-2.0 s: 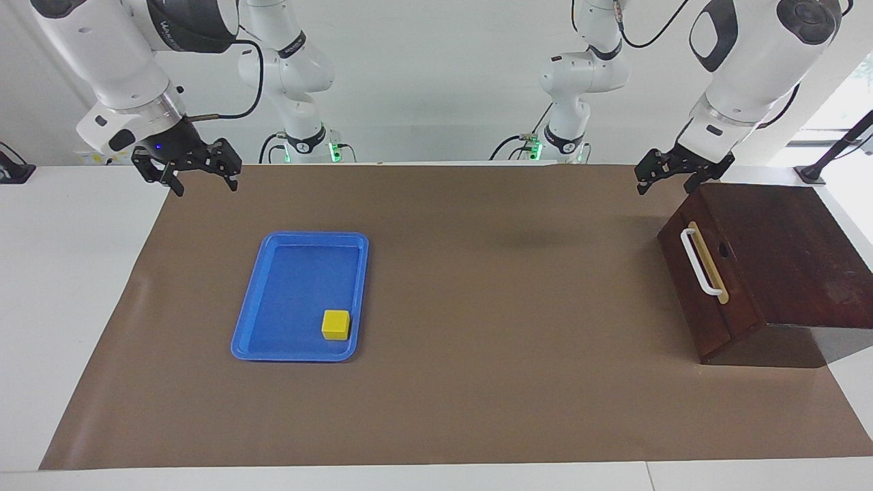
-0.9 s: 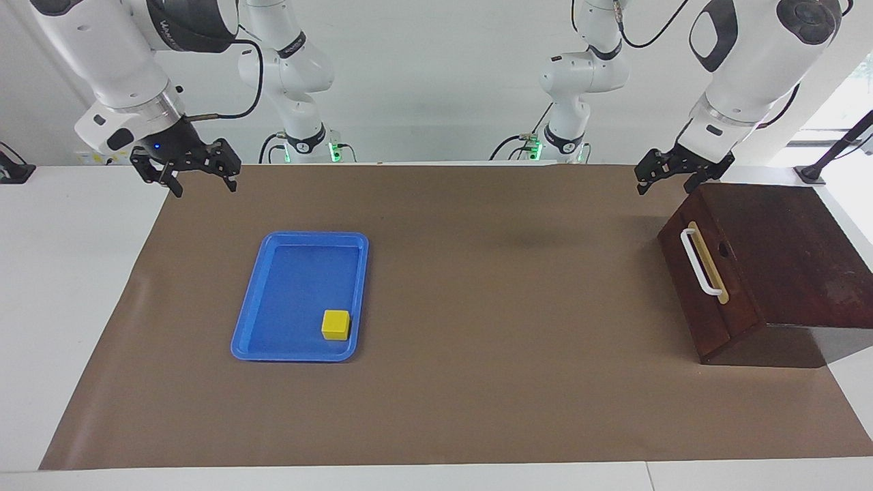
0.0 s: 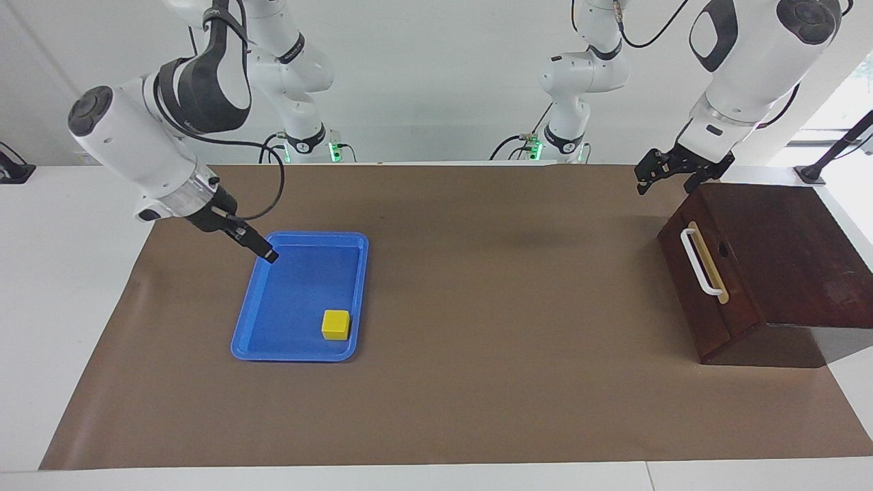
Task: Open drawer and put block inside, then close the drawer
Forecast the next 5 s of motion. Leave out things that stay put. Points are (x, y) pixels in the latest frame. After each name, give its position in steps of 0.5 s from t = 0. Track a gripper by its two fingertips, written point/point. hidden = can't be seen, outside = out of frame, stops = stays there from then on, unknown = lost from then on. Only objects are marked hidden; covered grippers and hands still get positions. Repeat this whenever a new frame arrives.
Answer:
yellow block: (336, 325) (336, 325) (336, 325) (336, 325) (336, 325) (336, 325) (336, 325) (335, 324) (334, 322) (335, 310) (343, 277)
robot's left gripper: (643, 191)/(686, 189) (643, 191)/(686, 189) (643, 191)/(686, 189) (643, 191)/(686, 189) (643, 191)/(686, 189) (642, 191)/(686, 189) (656, 195)/(703, 191) (666, 211)/(716, 204) (677, 233)/(729, 224) (660, 263)/(706, 250) (654, 270)/(699, 258)
robot's right gripper: (248, 240)/(274, 257) (314, 274)/(318, 305) (318, 288)/(315, 324) (323, 302)/(320, 339) (327, 307)/(325, 343) (331, 306)/(330, 343) (331, 307)/(330, 343) (335, 313)/(334, 337) (334, 315)/(334, 336) (338, 300)/(338, 323) (340, 260)/(341, 283)

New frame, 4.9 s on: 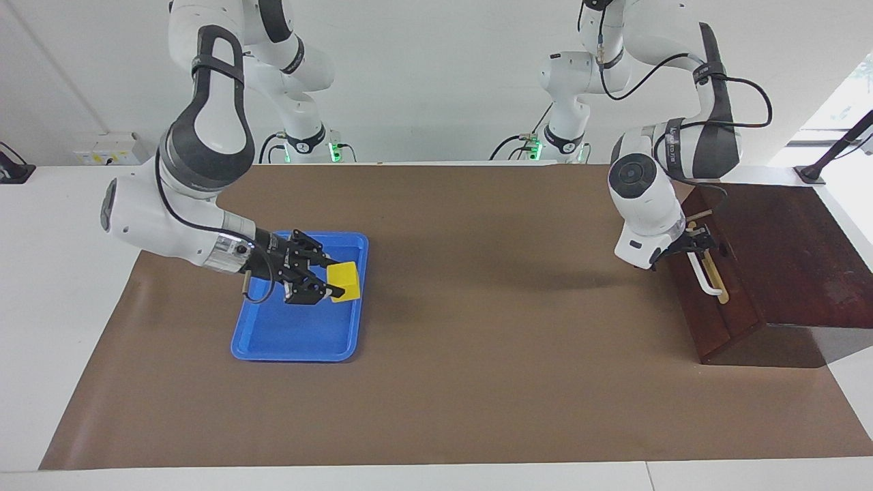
yellow block: (342, 281) (345, 267) (350, 255) (357, 252) (363, 251) stops
wooden drawer with white handle: (750, 266) (750, 266) (750, 266) (750, 266) (750, 266) (741, 266) (728, 266) (712, 266) (702, 266) (692, 266) (689, 266)
robot's left gripper: (657, 267)/(701, 255) (654, 277)/(698, 265) (662, 281)/(706, 270) (667, 285)/(711, 274) (665, 287)/(709, 277) (658, 288)/(701, 279) (636, 287)/(679, 279) (620, 285)/(662, 278) (609, 285)/(651, 278) (595, 283)/(637, 277) (594, 283)/(635, 277)
robot's right gripper: (341, 270)/(343, 292) (340, 248)/(339, 272) (349, 243)/(349, 267) (353, 241)/(353, 265) (361, 239)/(362, 262) stops

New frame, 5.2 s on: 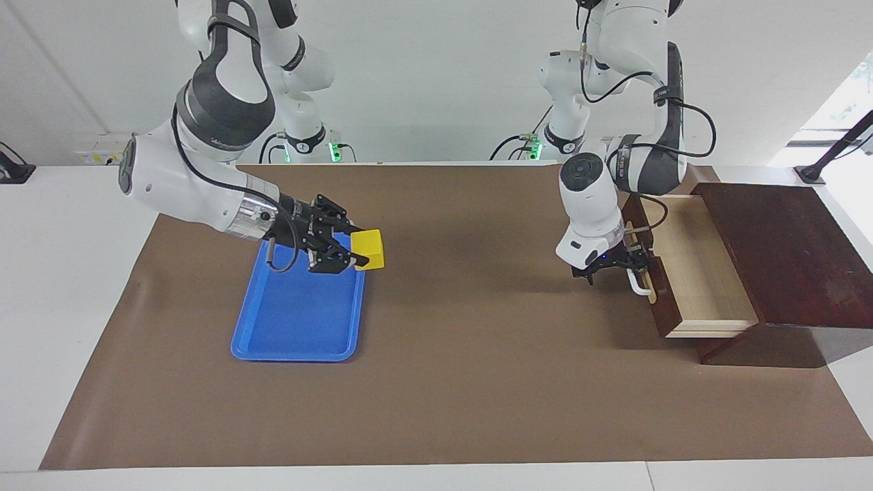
yellow block: (367, 250) (367, 250) (367, 250) (367, 250) (385, 248) (418, 245) (437, 242) (452, 240) (457, 238) (463, 235) (467, 232)
robot's left gripper: (594, 283)/(635, 277) (594, 282)/(635, 276) (607, 270)/(652, 262) (597, 248)/(643, 237) (563, 256)/(594, 230) (549, 278)/(547, 241) (534, 279)/(517, 242) (515, 269)/(500, 232) stops
robot's right gripper: (365, 238)/(367, 261) (365, 238)/(367, 261) (365, 238)/(367, 261) (365, 237)/(367, 261) (381, 236)/(384, 260) (419, 233)/(421, 257) (435, 230)/(437, 253) (450, 228)/(453, 251) (454, 226)/(457, 249) (460, 222)/(463, 245) (463, 220)/(467, 243)

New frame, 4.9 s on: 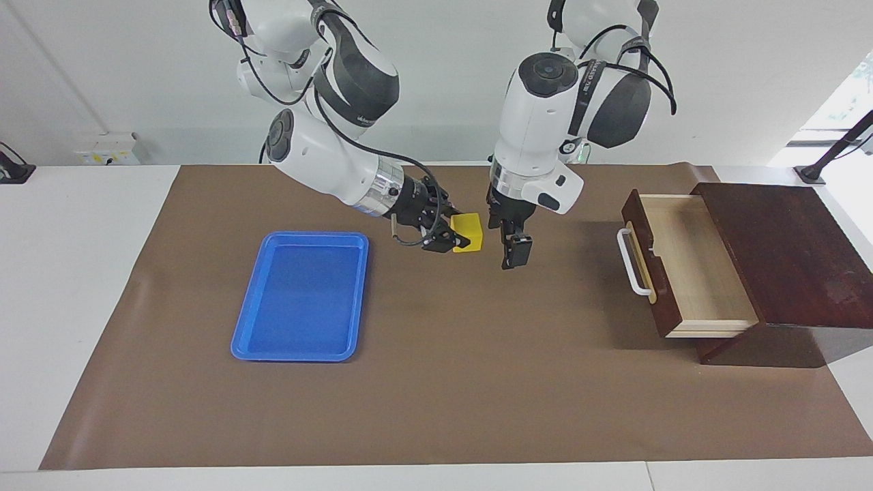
yellow block: (467, 232) (467, 232) (467, 232) (467, 232) (469, 233) (477, 232) (483, 232) stops
robot's right gripper: (463, 221)/(467, 243) (463, 220)/(467, 243) (463, 220)/(467, 243) (465, 219)/(469, 242) (465, 219)/(469, 242) (475, 219)/(479, 241) (482, 219)/(486, 241) (481, 222)/(485, 244) (481, 222)/(485, 244) (481, 222)/(485, 244) (480, 210)/(487, 247)

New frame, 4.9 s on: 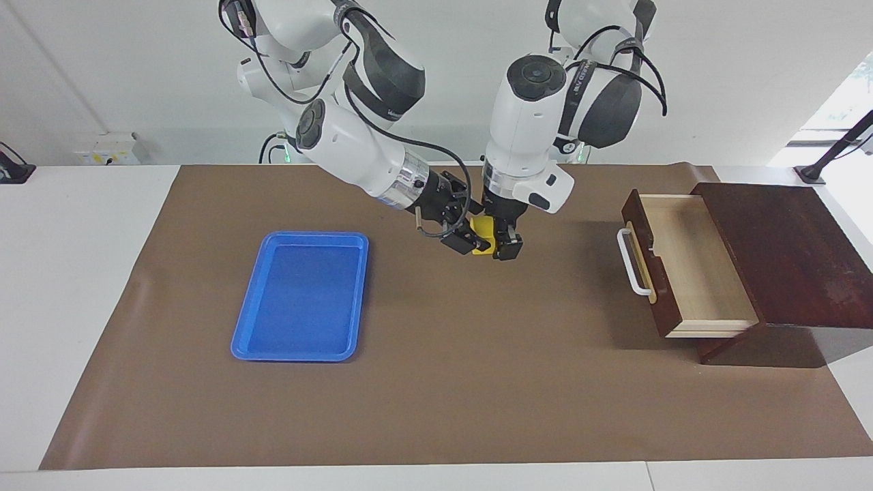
yellow block: (484, 235) (485, 236) (492, 240) (556, 251) (618, 259) (664, 254) (693, 256) (681, 257) stops
robot's left gripper: (499, 258)/(491, 235) (500, 259)/(491, 236) (508, 262)/(499, 239) (564, 282)/(555, 257) (634, 281)/(624, 256) (682, 279)/(673, 255) (703, 279)/(694, 257) (689, 279)/(681, 258) (679, 277)/(673, 257) (683, 276)/(677, 256) (698, 277)/(685, 243)
robot's right gripper: (481, 213)/(487, 246) (471, 213)/(476, 251) (368, 244)/(357, 287) (311, 249)/(311, 286) (271, 232)/(292, 257) (217, 209)/(257, 217) (164, 183)/(214, 179) (169, 166)/(219, 162) (163, 178)/(213, 174) stops

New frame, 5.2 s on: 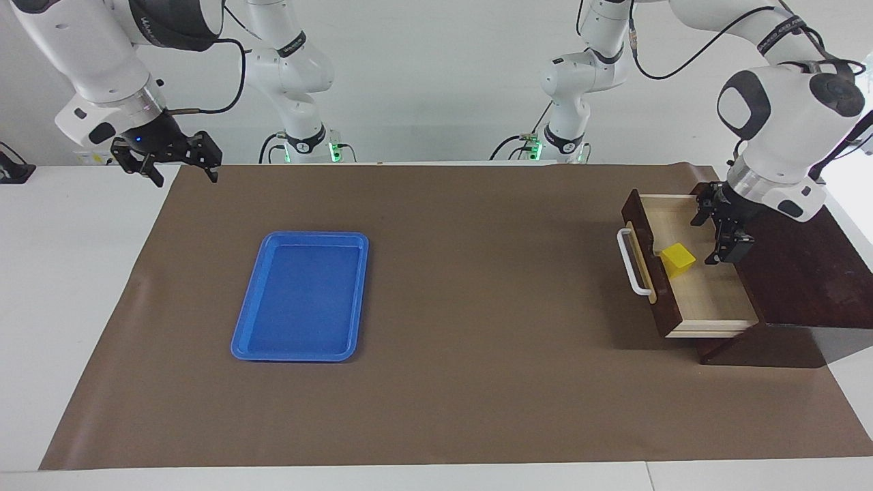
wooden drawer with white handle: (689, 266) (689, 266) (689, 266) (723, 266) (750, 266) stops
robot's left gripper: (711, 262)/(697, 226) (639, 258)/(627, 222) (627, 278)/(616, 244) (685, 275)/(672, 242) (720, 268)/(705, 237) (691, 262)/(683, 230) (653, 226)/(673, 201) (670, 209)/(706, 196) (651, 204)/(691, 194) (651, 195)/(696, 191) (646, 197)/(691, 195)

